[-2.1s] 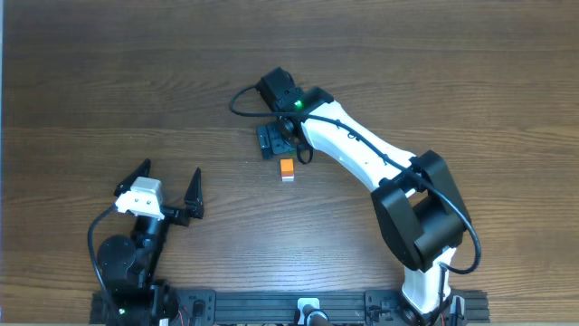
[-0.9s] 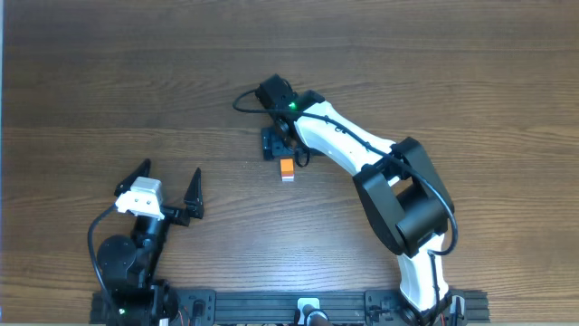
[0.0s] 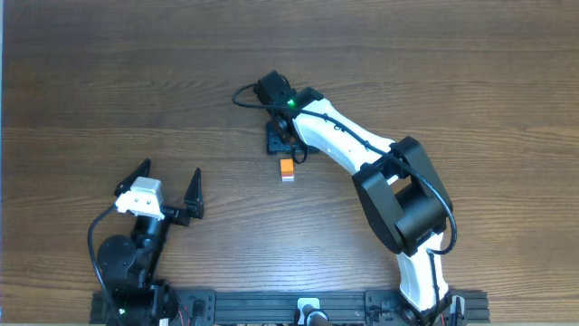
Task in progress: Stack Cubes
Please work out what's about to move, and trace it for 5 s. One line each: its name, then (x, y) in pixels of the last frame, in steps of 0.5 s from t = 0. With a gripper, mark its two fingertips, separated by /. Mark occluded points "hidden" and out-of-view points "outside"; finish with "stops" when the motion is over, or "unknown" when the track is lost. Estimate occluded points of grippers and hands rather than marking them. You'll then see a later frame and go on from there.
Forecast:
robot's right gripper: (278, 145)/(303, 144) (283, 146)/(300, 145) (284, 147)/(297, 146) (287, 147)/(293, 147) (284, 138)/(291, 138) (286, 139)/(293, 139) (284, 143)/(291, 142) (286, 160)/(293, 159) stops

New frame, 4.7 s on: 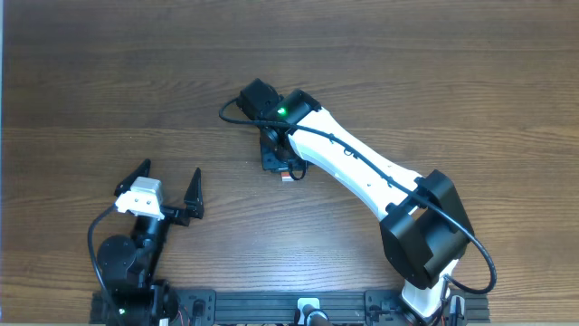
robot's right gripper: (284, 163)/(292, 162) (283, 162)/(290, 161) (282, 162)/(292, 161) (279, 162)/(295, 160) (265, 164)/(307, 159) (256, 121)/(300, 118) (271, 127)/(310, 124) (273, 128)/(311, 125) (275, 126)/(309, 124) (280, 125)/(303, 124) (280, 124)/(300, 123)

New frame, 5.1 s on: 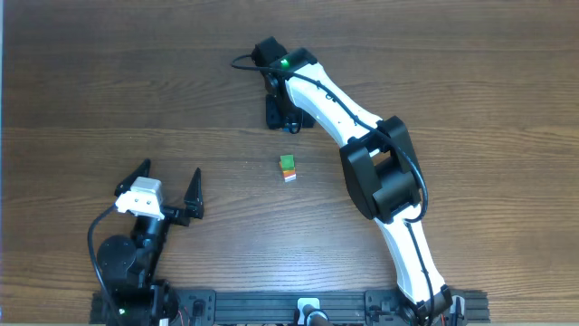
robot's right gripper: (281, 125)/(299, 124) (285, 125)/(294, 124) (287, 125)/(292, 125) (288, 126)/(294, 126) (286, 112)/(293, 111) (284, 137)/(291, 135) (283, 155)/(291, 155) (282, 158)/(289, 158) stops

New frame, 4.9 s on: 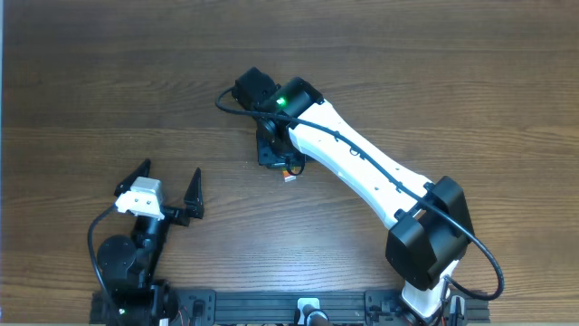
robot's right gripper: (281, 160)/(288, 159) (282, 160)/(289, 160) (282, 160)/(289, 160) (283, 161)/(290, 160) (268, 162)/(305, 159) (273, 137)/(318, 134) (377, 45)/(427, 49) (464, 54)/(533, 65) (446, 144)/(510, 149) (425, 153)/(478, 157) (408, 155)/(460, 152)

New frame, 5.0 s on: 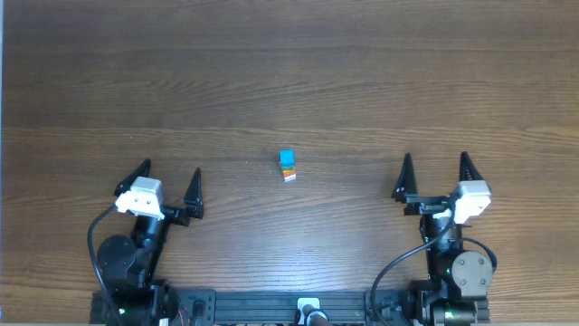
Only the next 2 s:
robot's right gripper: (408, 155)/(460, 152) (395, 164)/(443, 161) stops

